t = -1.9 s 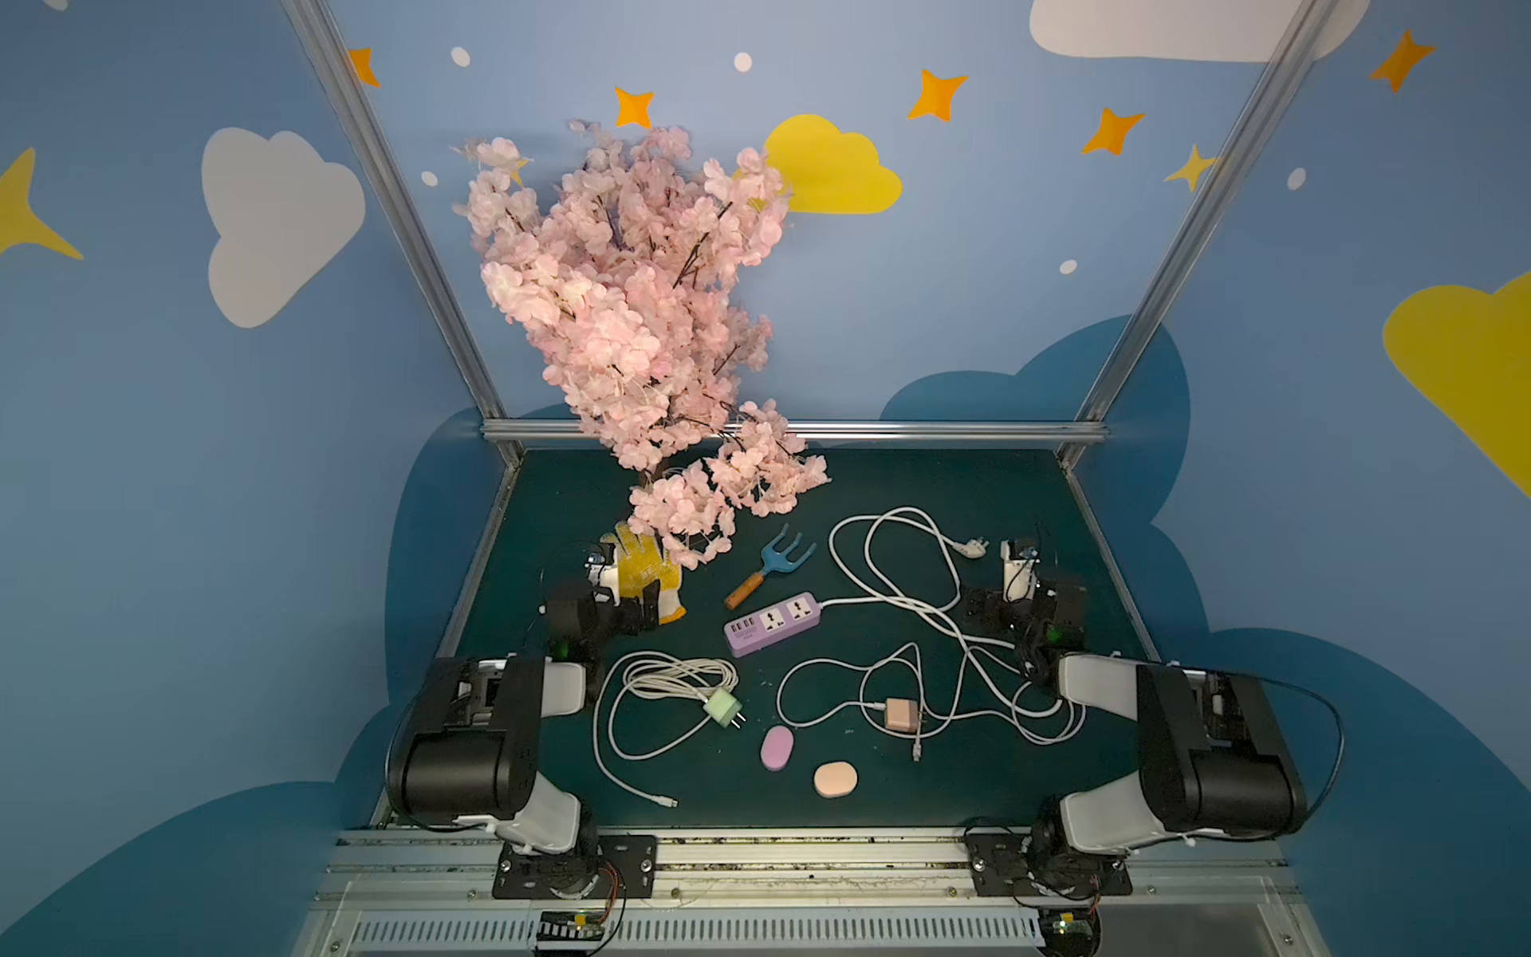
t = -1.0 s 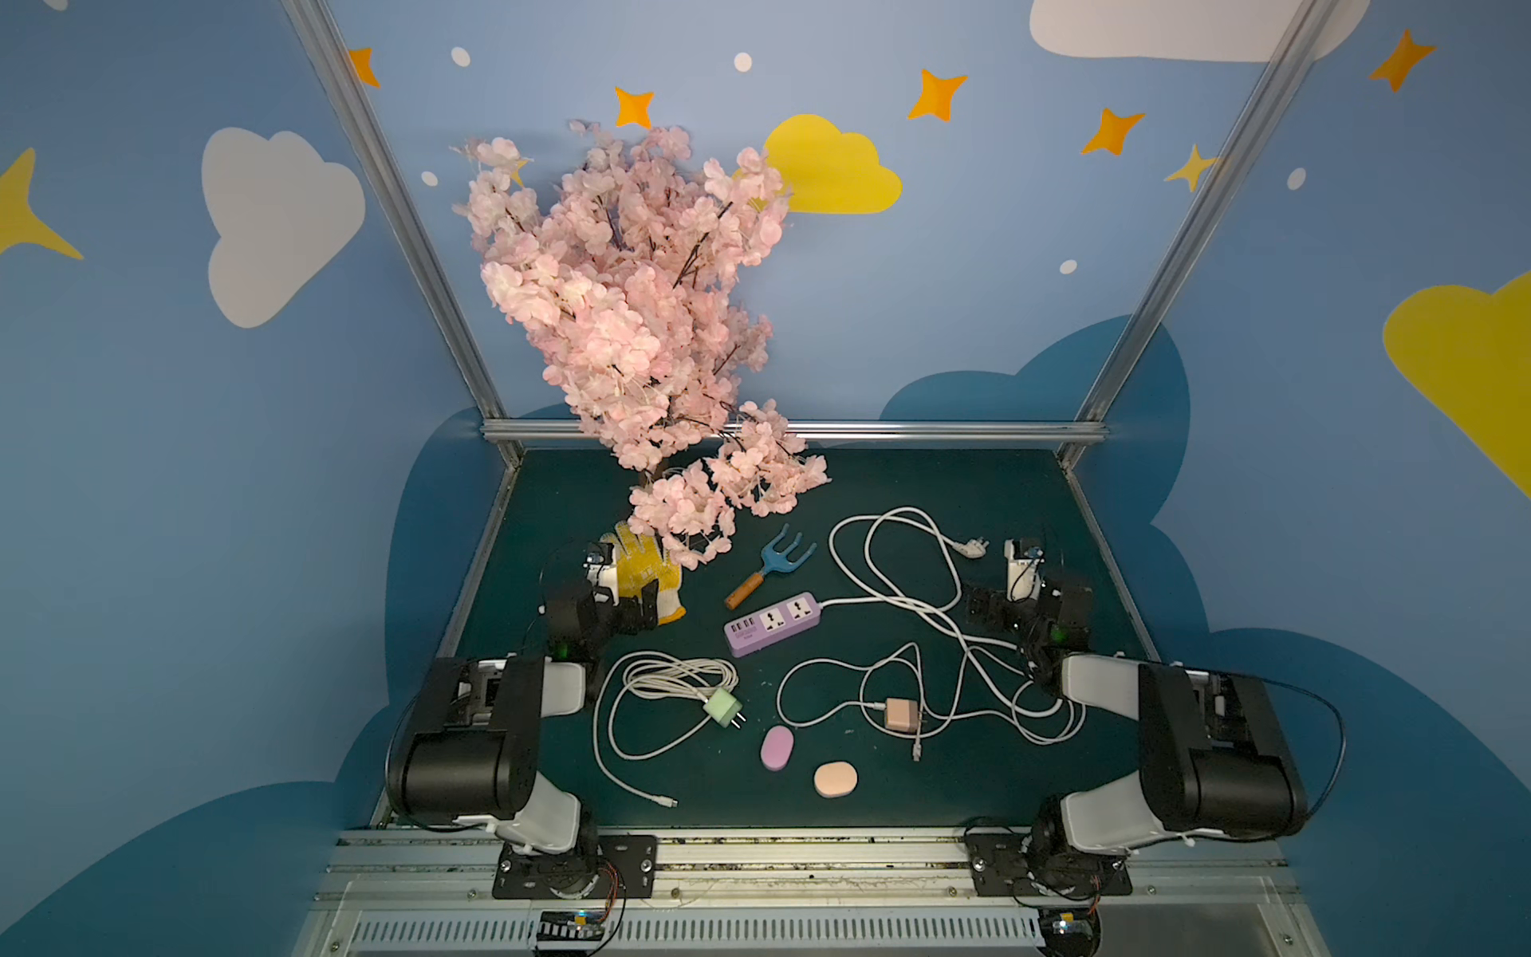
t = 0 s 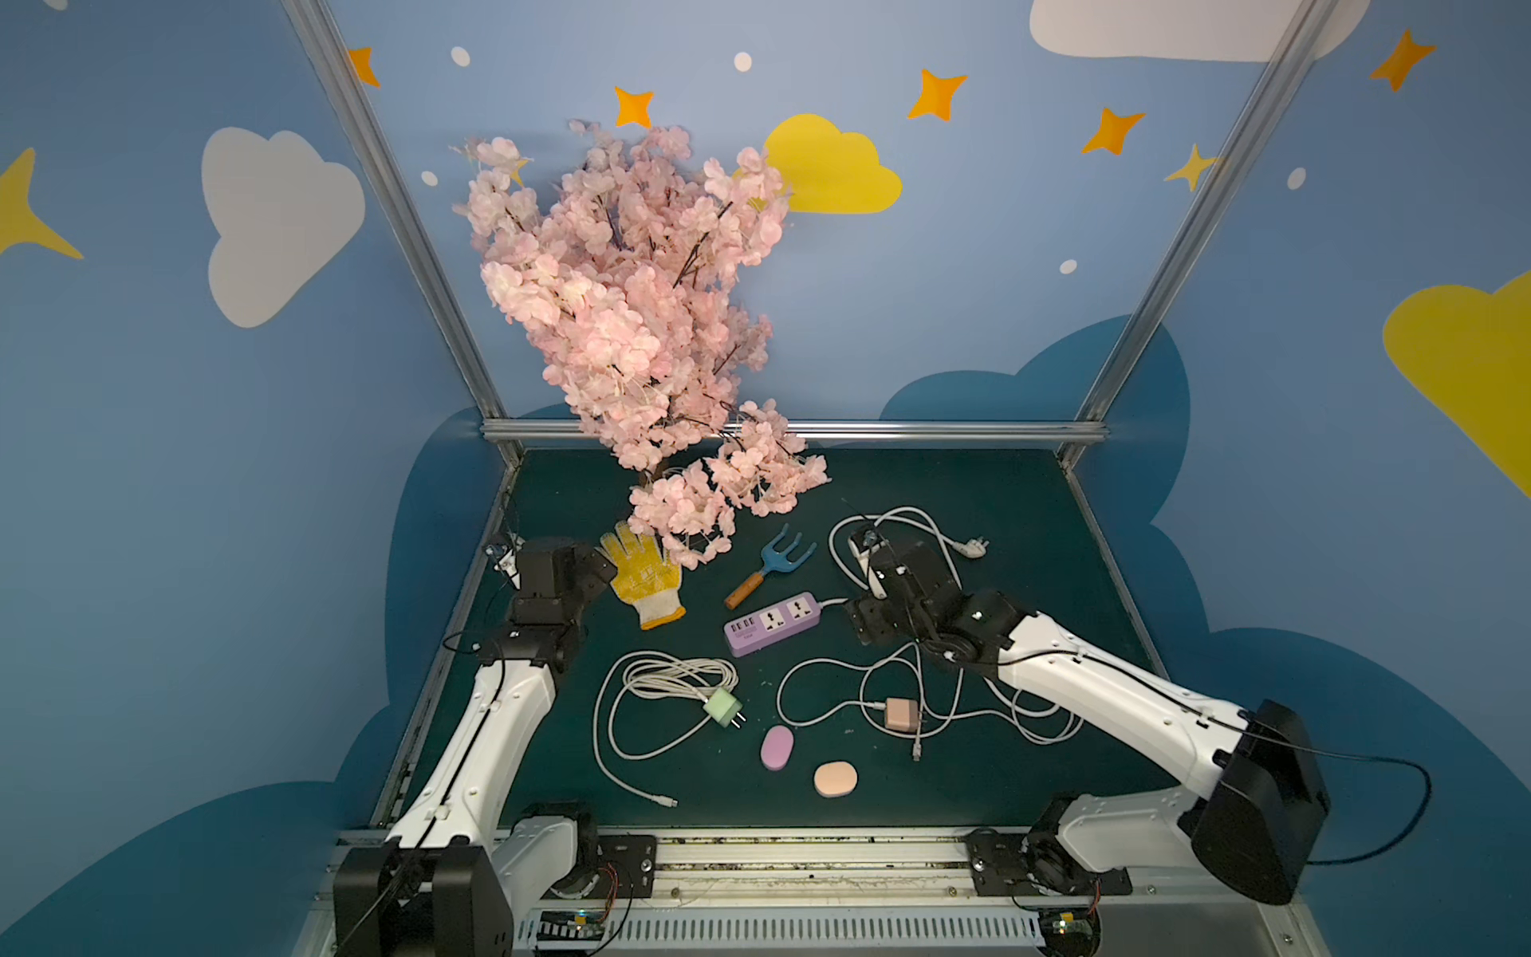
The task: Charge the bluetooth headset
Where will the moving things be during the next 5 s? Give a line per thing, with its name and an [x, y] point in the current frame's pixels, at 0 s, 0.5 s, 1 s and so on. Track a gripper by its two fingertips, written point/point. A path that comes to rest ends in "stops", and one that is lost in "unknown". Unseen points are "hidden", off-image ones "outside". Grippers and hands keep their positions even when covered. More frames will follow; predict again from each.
coiled white charging cable: [658, 703] [658, 703] [658, 703] [658, 704] [658, 706] [660, 700] [675, 674] [684, 658] stops
left gripper: [600, 562]/[605, 589] [598, 607]/[590, 636] [581, 622]/[569, 656] [580, 623]/[567, 658] [579, 624]/[565, 660] [583, 623]/[568, 658] [598, 638]/[582, 672] [638, 626]/[634, 666] [671, 607]/[664, 645] [704, 606]/[705, 648] [728, 609]/[737, 650]
right gripper: [854, 639]/[856, 603] [755, 711]/[776, 679] [713, 720]/[737, 694] [710, 726]/[731, 701] [706, 731]/[726, 709] [731, 707]/[750, 688] [789, 652]/[800, 631] [813, 606]/[815, 582] [803, 609]/[806, 585] [797, 614]/[798, 590] [795, 618]/[795, 595]

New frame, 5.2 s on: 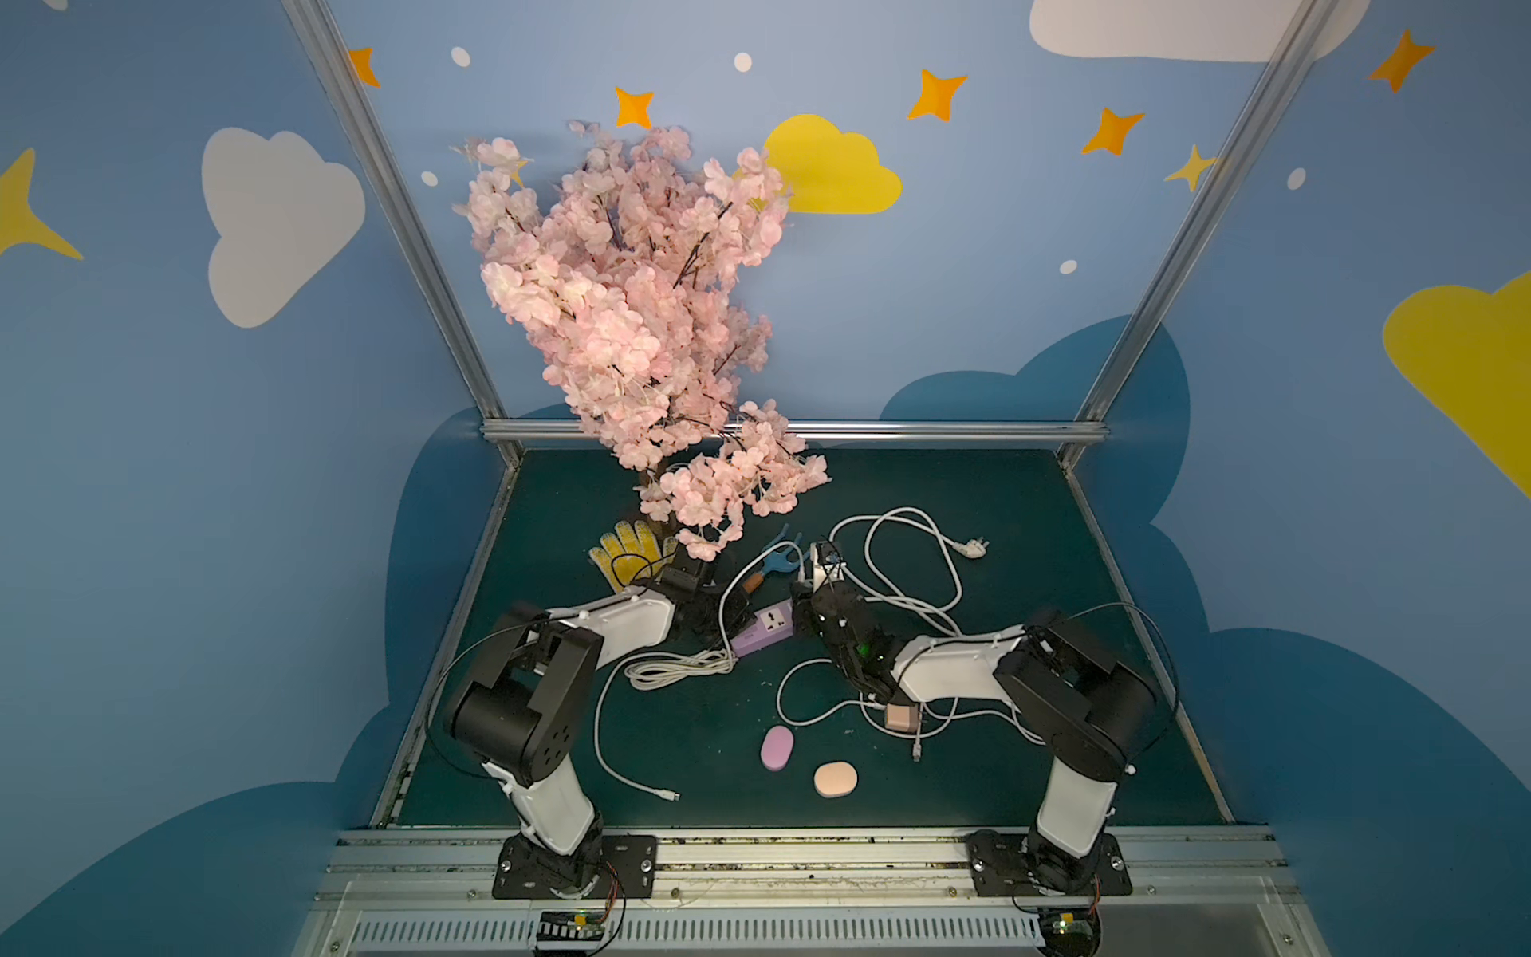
left gripper: [732, 610]/[742, 646] [735, 612]/[744, 644] [737, 612]/[746, 644] [737, 612]/[746, 644] [738, 612]/[747, 643] [742, 608]/[749, 641] [742, 608]/[749, 640] [742, 607]/[749, 639] [742, 605]/[749, 639] [702, 601]/[695, 641] [615, 627]/[596, 663]
right gripper: [797, 620]/[797, 596] [803, 616]/[803, 592] [801, 620]/[801, 596] [800, 627]/[800, 603] [797, 635]/[797, 611] [799, 628]/[799, 604] [797, 620]/[797, 596] [803, 632]/[803, 602] [813, 653]/[813, 615] [813, 689]/[811, 657] [698, 732]/[711, 703]

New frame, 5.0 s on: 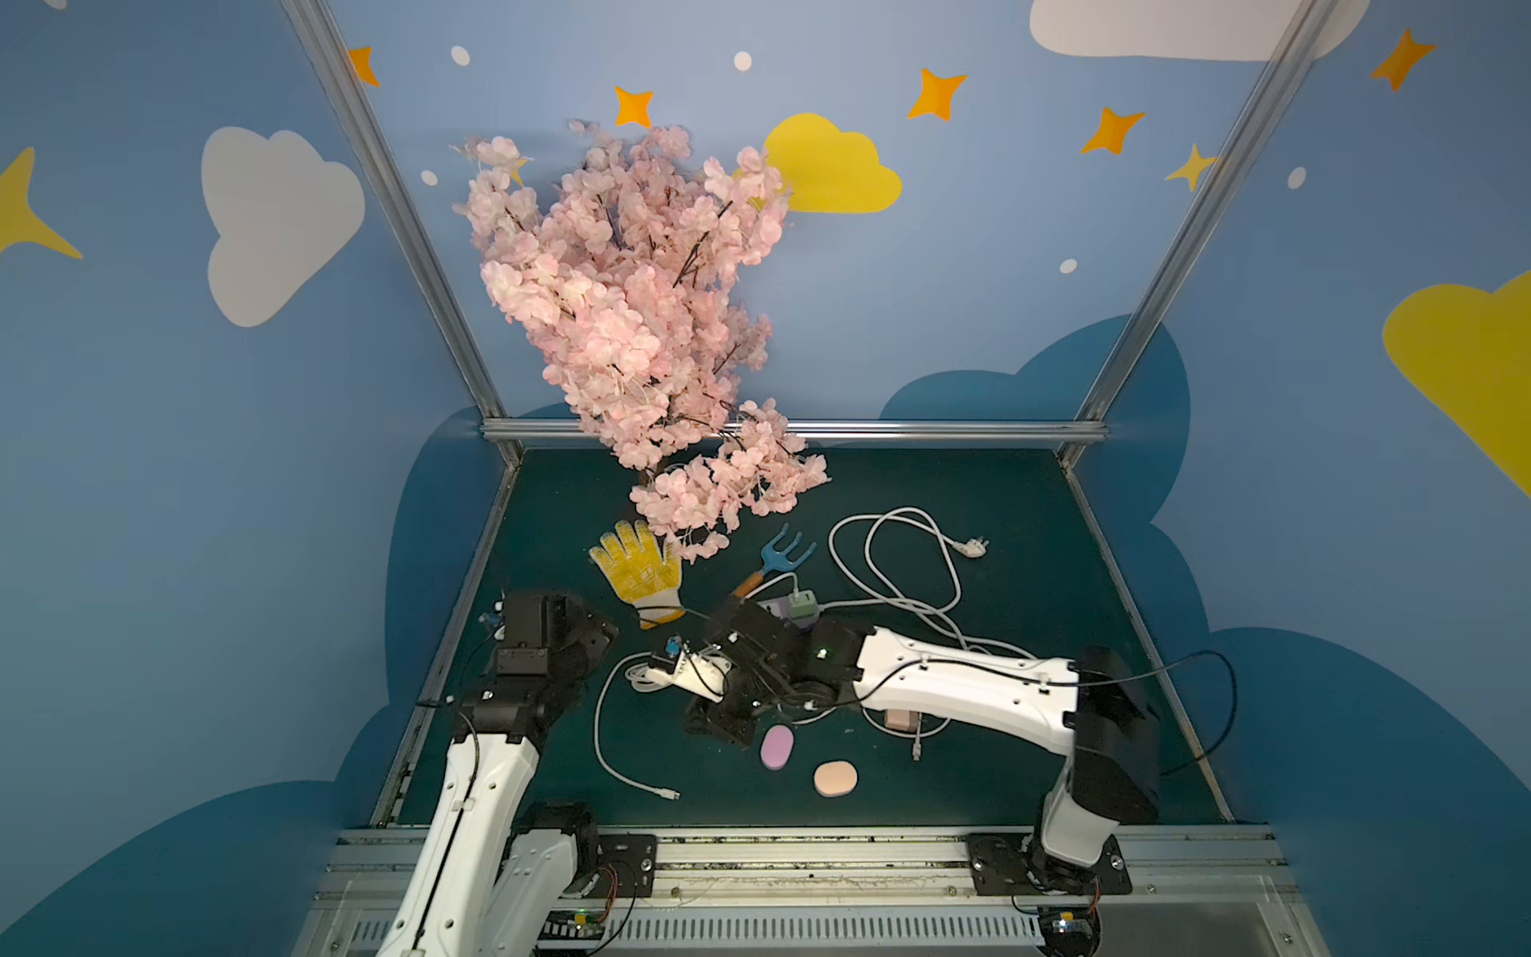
coiled white charging cable: [682, 668] [682, 668] [682, 668] [680, 666] [683, 656] [694, 642] [703, 636] stops
left gripper: [615, 627]/[596, 663] [555, 658]/[541, 711] [518, 658]/[509, 728] [519, 653]/[508, 721] [541, 628]/[525, 692] [602, 577]/[583, 623] [683, 542]/[668, 568] [769, 570]/[759, 593] [801, 572]/[795, 590] [794, 567]/[788, 585] [783, 572]/[775, 588]
right gripper: [698, 732]/[711, 703] [658, 766]/[687, 746] [650, 796]/[670, 781] [648, 795]/[660, 784] [676, 718]/[682, 708] [720, 605]/[718, 594] [752, 562]/[750, 553] [803, 552]/[800, 543] [800, 547]/[797, 537] [788, 544]/[786, 535] [777, 542]/[775, 533]

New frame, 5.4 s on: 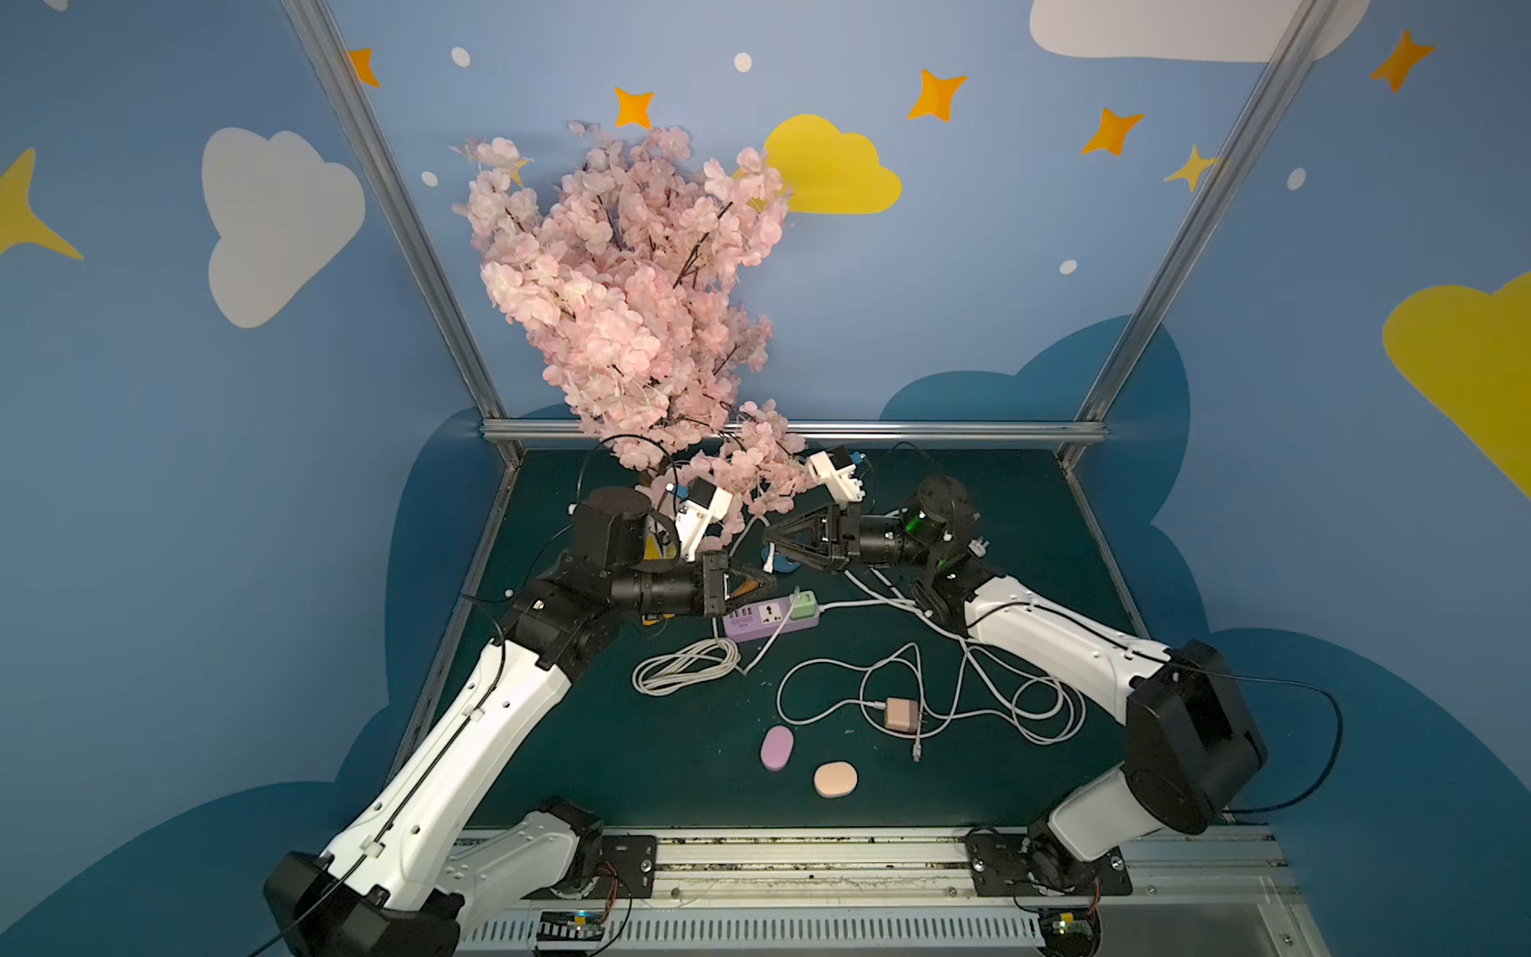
right gripper: [768, 541]/[765, 531] [777, 566]/[775, 544] [785, 563]/[780, 545] [778, 560]/[776, 543] [761, 541]/[756, 524] [760, 584]/[760, 561] [755, 570]/[752, 548] [760, 588]/[757, 568] [771, 601]/[767, 584] [765, 611]/[762, 598] [768, 614]/[765, 603]

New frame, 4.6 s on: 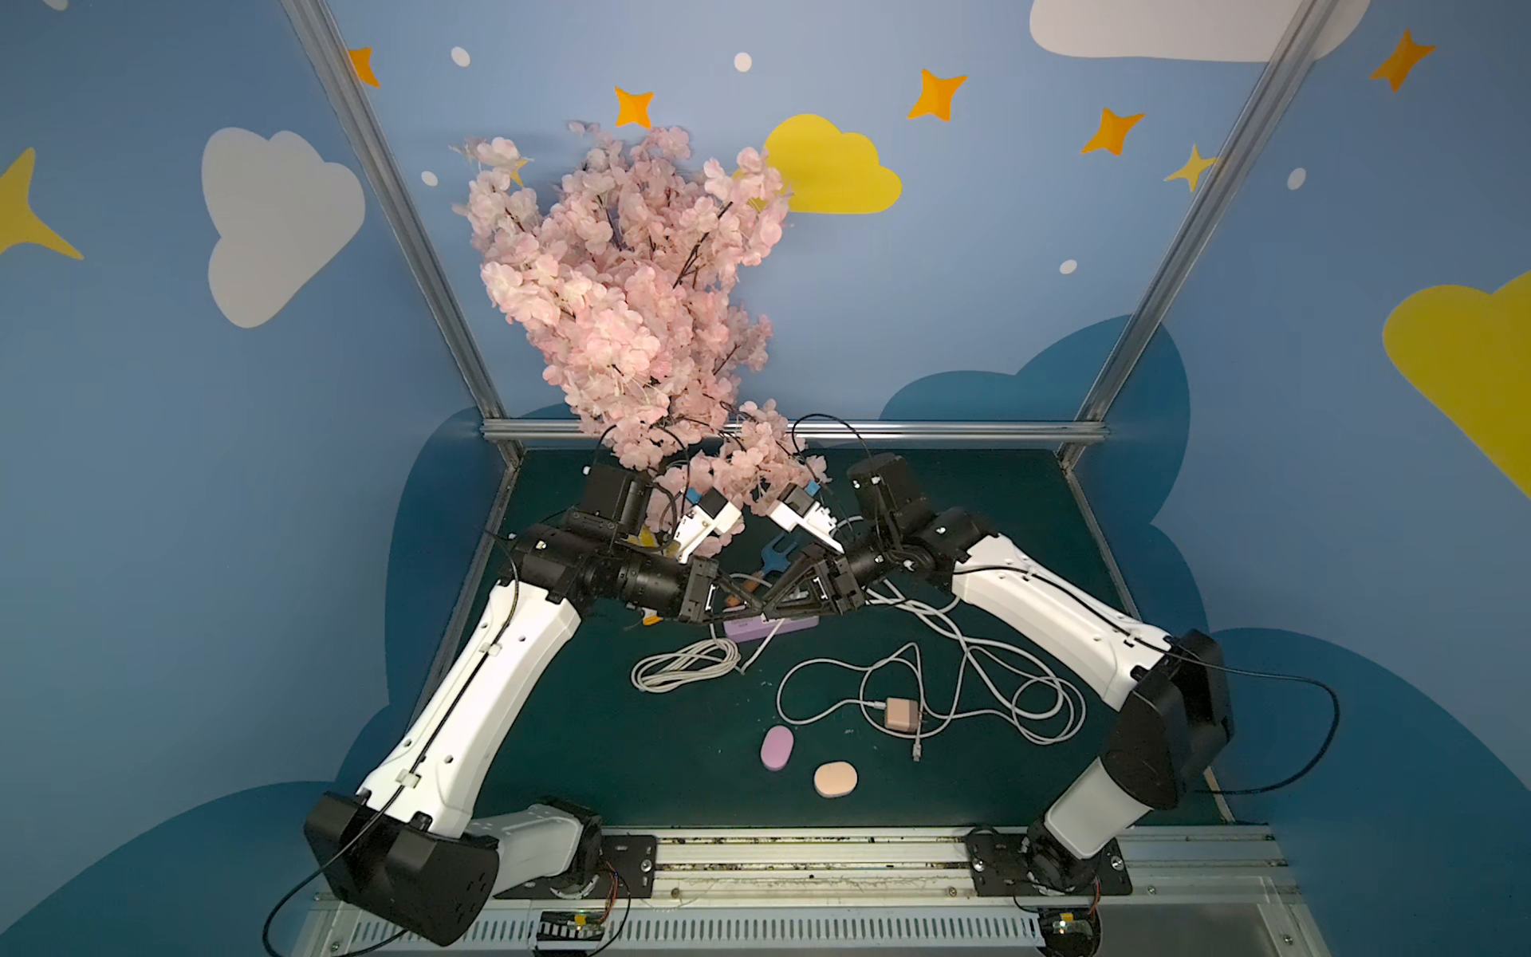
coiled white charging cable: [708, 644] [709, 645] [716, 645] [740, 644] [744, 644] [744, 644] [744, 644] [744, 644] [741, 645] [733, 650] [717, 658]
purple earbud case: [775, 746] [775, 746] [775, 746] [775, 746] [775, 746] [775, 747] [778, 752] [781, 752] [760, 724] [718, 672] [704, 628]
left gripper: [761, 601]/[756, 610] [755, 590]/[749, 605] [757, 604]/[749, 626] [785, 701]/[767, 729] [798, 723]/[762, 730] [800, 743]/[756, 740] [797, 750]/[759, 745] [797, 752]/[764, 748] [775, 722]/[750, 726] [730, 667]/[719, 686] [716, 621]/[707, 640]
right gripper: [763, 612]/[761, 601] [770, 614]/[766, 603] [789, 608]/[785, 599] [850, 581]/[847, 571] [862, 579]/[859, 569] [864, 579]/[861, 569] [864, 579]/[861, 569] [864, 579]/[861, 569] [854, 571]/[851, 561] [826, 570]/[823, 560] [777, 622]/[775, 612]

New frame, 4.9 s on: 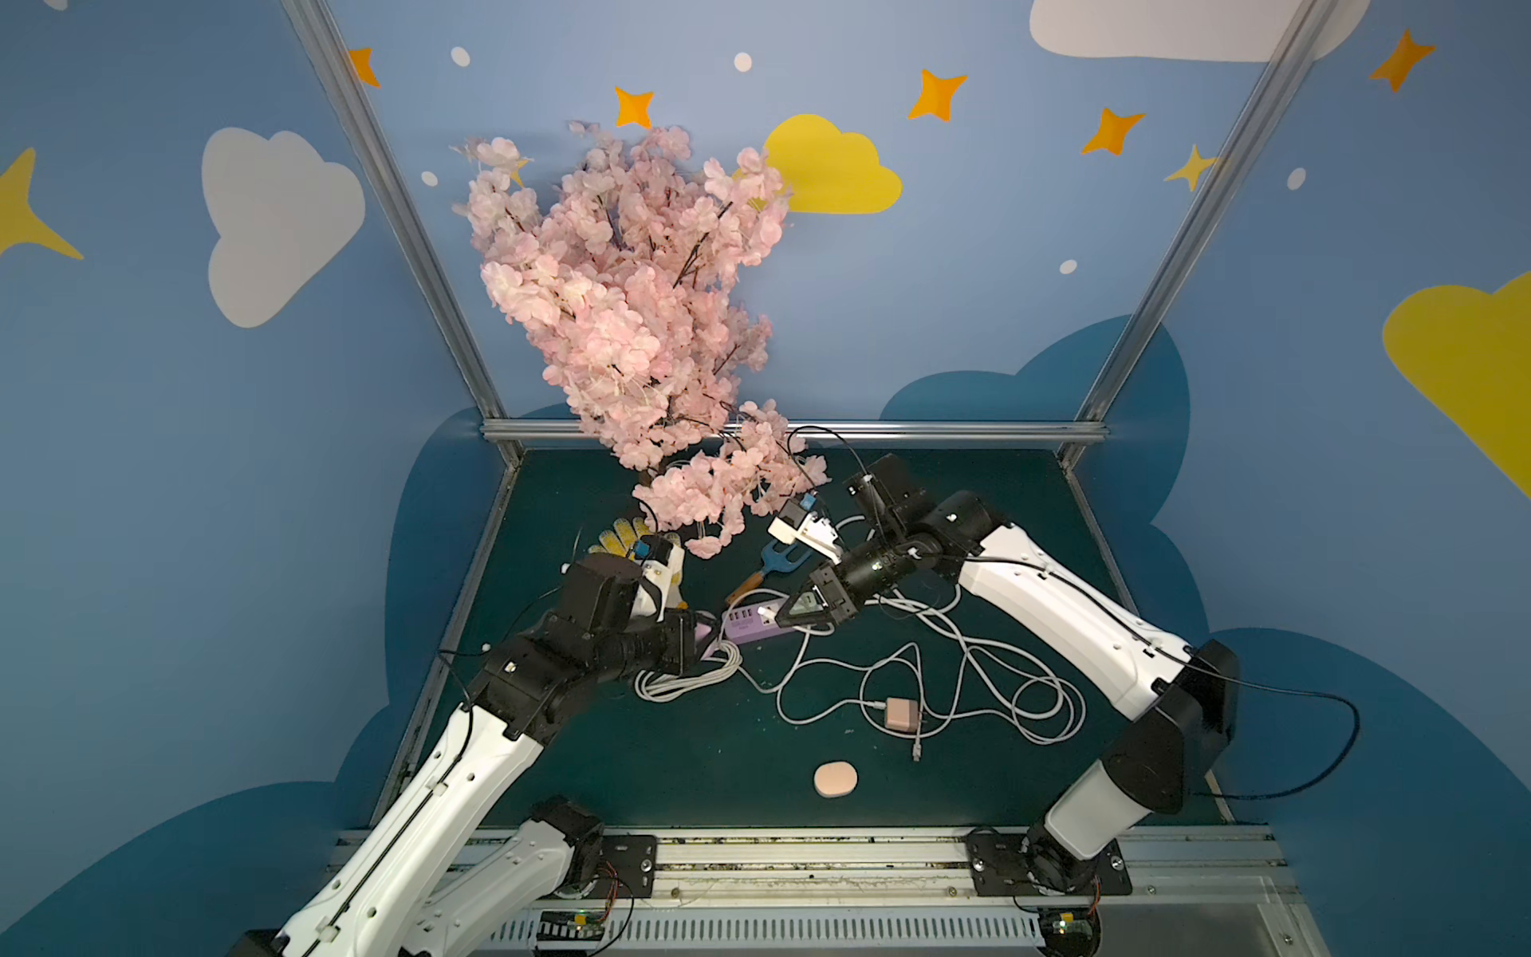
purple earbud case: [701, 632] [718, 612] [723, 612] [723, 611] [721, 608] [718, 610] [716, 610] [710, 606] stops
left gripper: [713, 624]/[703, 644] [730, 608]/[720, 627] [736, 608]/[725, 627] [737, 606]/[725, 625] [735, 605]/[723, 623] [732, 605]/[721, 624] [730, 605]/[718, 624] [724, 601]/[712, 621] [715, 593]/[702, 613] stops
right gripper: [780, 620]/[777, 610] [765, 629]/[763, 620] [757, 636]/[755, 626] [755, 637]/[753, 627] [756, 631]/[754, 621] [754, 629]/[752, 620] [750, 629]/[747, 620] [743, 623]/[741, 614] [732, 616]/[730, 606] stops

